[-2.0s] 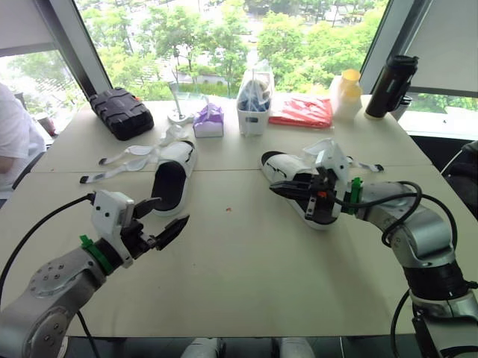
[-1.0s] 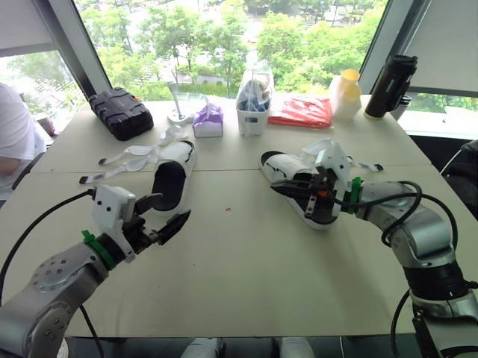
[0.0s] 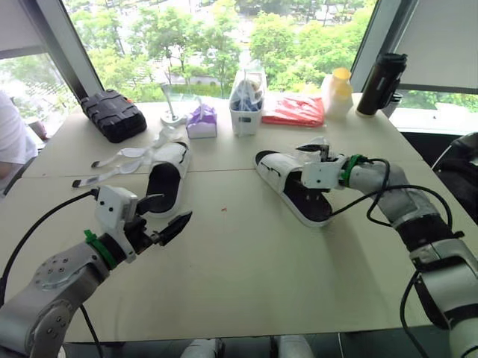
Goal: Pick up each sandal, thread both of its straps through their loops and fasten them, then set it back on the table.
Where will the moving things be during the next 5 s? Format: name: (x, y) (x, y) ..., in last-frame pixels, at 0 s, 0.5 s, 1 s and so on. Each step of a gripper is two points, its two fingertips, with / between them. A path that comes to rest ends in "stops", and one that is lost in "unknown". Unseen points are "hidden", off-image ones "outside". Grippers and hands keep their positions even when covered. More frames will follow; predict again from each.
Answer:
white and black sandal: (294, 187) (291, 186) (287, 186) (273, 199) (262, 233) (261, 240) stops
left gripper: (164, 195)/(192, 211) (163, 196)/(192, 212) (164, 196)/(193, 212) (172, 192)/(200, 210) (178, 196)/(204, 216) (185, 212)/(207, 239) (208, 245)/(211, 251) (223, 239)/(225, 245) stops
right gripper: (295, 148)/(292, 181) (275, 147)/(278, 175) (266, 160)/(269, 171) (246, 188)/(249, 193) (230, 225)/(234, 229) (251, 212)/(265, 233) (275, 176)/(278, 213) (276, 164)/(266, 187) (258, 186)/(254, 188) (243, 180)/(240, 181) (236, 172)/(234, 174)

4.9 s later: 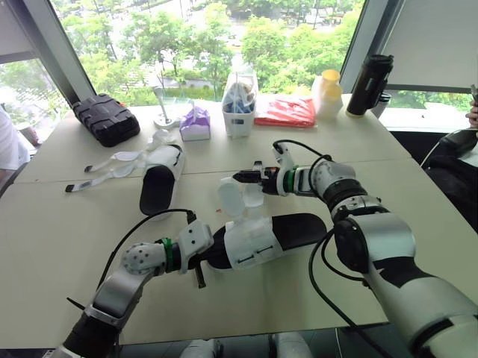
left gripper: (226, 239)/(228, 245) (226, 240)/(229, 245) (229, 242)/(231, 247) (229, 242)/(230, 247) (229, 243)/(230, 248) (231, 244)/(232, 250) (237, 247)/(239, 253) stops
right gripper: (234, 175)/(232, 177) (243, 161)/(241, 163) (244, 169)/(243, 170) (246, 230)/(247, 232) (254, 255)/(260, 265) (288, 254)/(304, 288) (289, 259)/(293, 285) (267, 280)/(264, 286) (261, 276)/(259, 278) (257, 238)/(256, 240) (256, 215)/(255, 217)

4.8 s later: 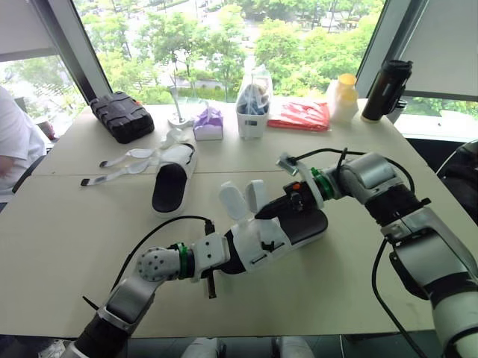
right gripper: (255, 215)/(254, 217) (257, 216)/(256, 218) (259, 225)/(258, 227) (266, 243)/(268, 249) (283, 245)/(294, 265) (286, 248)/(295, 273) (275, 260)/(275, 280) (280, 277)/(279, 281) (313, 319)/(315, 324) (314, 297)/(316, 304) (284, 251)/(286, 266)

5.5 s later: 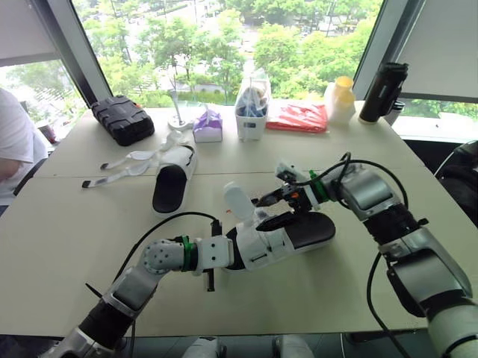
right gripper: (255, 206)/(255, 229) (257, 184)/(248, 201) (261, 194)/(252, 207) (251, 206)/(249, 212) (250, 197)/(248, 202) (248, 188)/(247, 192) (248, 185)/(247, 188) (254, 206)/(251, 210) (260, 191)/(252, 209) (250, 186)/(245, 191) (232, 186)/(229, 188)

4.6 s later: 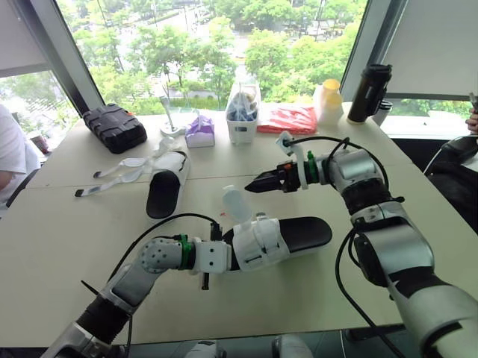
right gripper: (248, 186)/(244, 188) (228, 186)/(225, 188) (209, 186)/(206, 188) (204, 179)/(201, 181) (227, 196)/(225, 198) (249, 228)/(254, 238) (261, 258)/(277, 280) (283, 259)/(301, 293) (304, 247)/(312, 283) (293, 275)/(295, 292) (271, 281)/(269, 284)

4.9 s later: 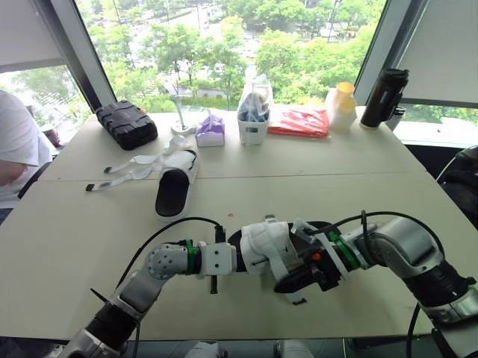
right gripper: (275, 287)/(273, 290) (254, 255)/(252, 257) (237, 232)/(236, 234) (242, 242)/(241, 245) (249, 240)/(247, 243) (246, 238)/(244, 241) (244, 239)/(242, 242) (249, 254)/(248, 257) (259, 251)/(259, 281) (270, 253)/(268, 295) (275, 264)/(271, 300)

